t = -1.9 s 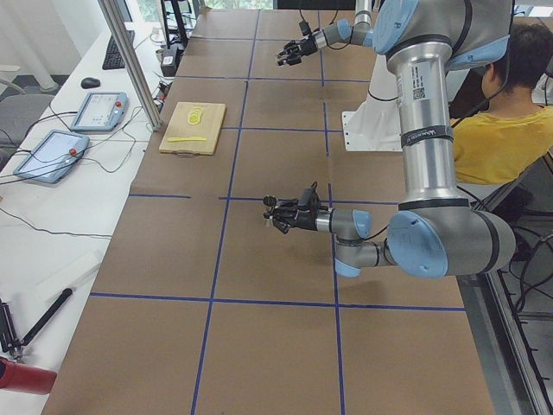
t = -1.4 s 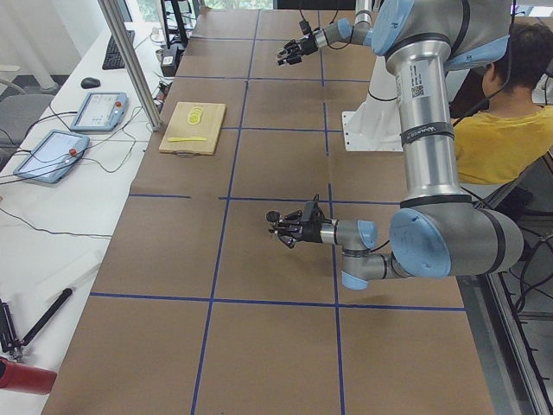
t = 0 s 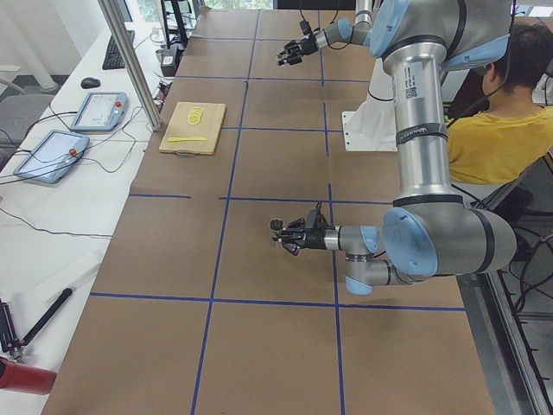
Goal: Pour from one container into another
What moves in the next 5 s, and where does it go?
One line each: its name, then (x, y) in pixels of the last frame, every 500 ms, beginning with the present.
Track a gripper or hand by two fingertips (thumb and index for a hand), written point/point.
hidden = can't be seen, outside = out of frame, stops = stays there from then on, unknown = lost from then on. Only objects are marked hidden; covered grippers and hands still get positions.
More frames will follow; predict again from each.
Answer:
metal jigger: (276, 233) (279, 233) (281, 234) (282, 235) (283, 235) (283, 235) stops
robot's left gripper: (273, 237)/(275, 233) (277, 237)/(279, 232) (279, 239)/(280, 234) (279, 239)/(281, 235) (280, 239)/(282, 235) (281, 239)/(282, 235) (281, 239)/(282, 234) (280, 240)/(283, 234) (280, 241)/(284, 233) (281, 247)/(288, 227) (281, 249)/(289, 228)

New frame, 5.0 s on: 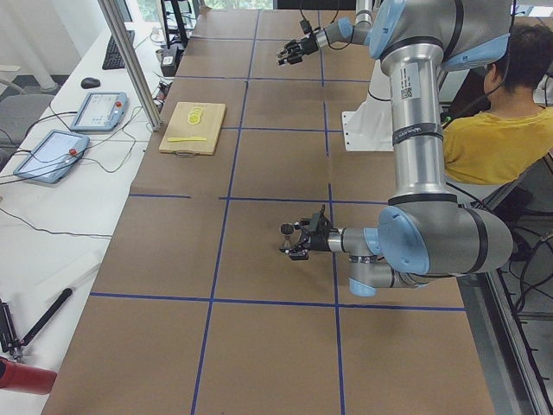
person's hand: outside outside outside (481, 91)/(482, 82) (486, 91)/(485, 78) (492, 92)/(490, 72) (489, 96)/(484, 78) (486, 100)/(480, 84) outside outside outside
robot's left gripper: (281, 249)/(289, 228) (285, 251)/(294, 231) (294, 248)/(303, 228) (303, 246)/(313, 226) (300, 257)/(310, 235) (295, 277)/(305, 253) (289, 286)/(297, 259) (276, 284)/(284, 257) (250, 278)/(258, 254) (218, 271)/(229, 249) (199, 274)/(212, 250)

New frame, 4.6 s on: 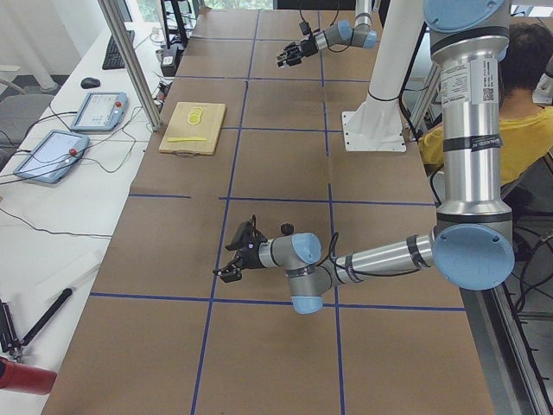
small clear glass: (281, 60) (281, 62) (282, 65) (283, 68) (284, 71) (286, 74) stops
robot's left gripper: (215, 271)/(227, 249) (199, 274)/(212, 250) (205, 266)/(215, 241) (212, 251)/(220, 224) (213, 246)/(222, 220) (214, 246)/(223, 219) (215, 246)/(224, 220) stops
robot's right gripper: (277, 64)/(276, 59) (276, 70)/(276, 65) (276, 69)/(276, 64) (278, 74)/(277, 69) (281, 79)/(280, 74) (283, 81)/(282, 76) (284, 82)/(283, 77) (284, 83)/(283, 78) (284, 83)/(283, 77) (287, 84)/(285, 75) (288, 83)/(287, 74)

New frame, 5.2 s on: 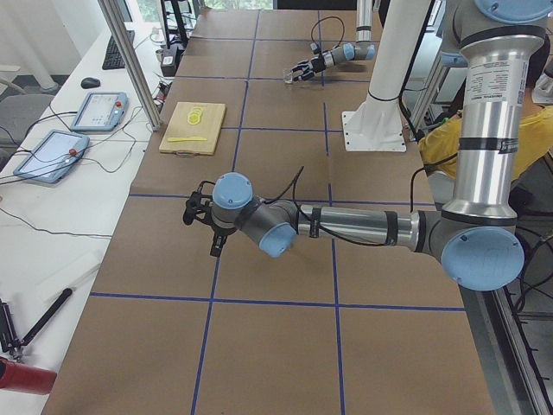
person's hand: outside outside outside outside outside outside (480, 105)/(480, 97) (481, 105)/(482, 96) (483, 105)/(483, 95) (480, 106)/(480, 97) (472, 109)/(470, 102)
robot's left gripper: (217, 250)/(226, 223) (218, 250)/(227, 224) (218, 251)/(227, 224) (218, 252)/(227, 225) (214, 254)/(224, 228) (210, 268)/(223, 241) (220, 281)/(230, 251) (225, 288)/(234, 256) (226, 289)/(236, 257) (224, 287)/(234, 255) (225, 291)/(236, 259)
robot's right gripper: (293, 81)/(291, 73) (301, 69)/(298, 62) (295, 55)/(292, 49) (272, 54)/(270, 47) (248, 36)/(246, 28) (259, 14)/(255, 8) (273, 5)/outside (277, 2)/outside (282, 7)/(281, 2) (287, 9)/(286, 4) (289, 13)/(287, 7)

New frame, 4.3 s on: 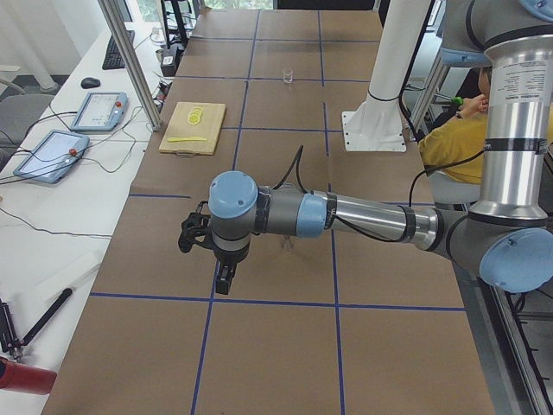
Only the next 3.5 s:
person's hand: (484, 105)/(484, 95) (475, 107)/(474, 100) (467, 110)/(465, 104) (458, 113)/(456, 109) (456, 114)/(454, 110) (454, 116)/(452, 112) (456, 114)/(453, 109) (472, 99)/(465, 90)
robot's left gripper: (225, 288)/(235, 256) (223, 288)/(234, 256) (232, 298)/(241, 268) (242, 300)/(249, 269) stops

